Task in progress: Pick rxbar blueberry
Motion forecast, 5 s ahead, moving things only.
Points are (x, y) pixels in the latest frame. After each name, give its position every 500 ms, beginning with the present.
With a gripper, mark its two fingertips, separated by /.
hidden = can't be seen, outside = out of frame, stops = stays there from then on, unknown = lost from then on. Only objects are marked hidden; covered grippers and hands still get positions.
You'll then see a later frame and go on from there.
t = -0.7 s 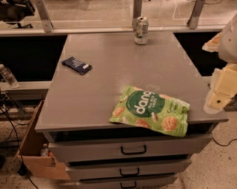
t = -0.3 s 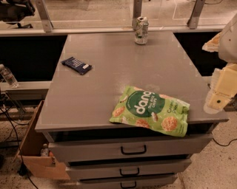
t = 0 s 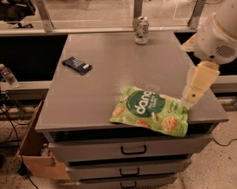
dark blue RXBAR blueberry bar: (77, 66) (77, 66) (77, 66) (77, 66) (77, 66) (77, 66) (77, 66) (76, 66) (76, 66) (78, 60) (84, 51)
robot gripper: (186, 105)/(181, 48) (140, 94)/(139, 46) (113, 88)/(115, 43) (99, 85)/(104, 42) (87, 82)/(98, 45) (74, 78)/(90, 49) (68, 76)/(83, 52) (65, 73)/(78, 55) (67, 68)/(73, 59) (70, 61)/(75, 54) (76, 52)/(81, 44)

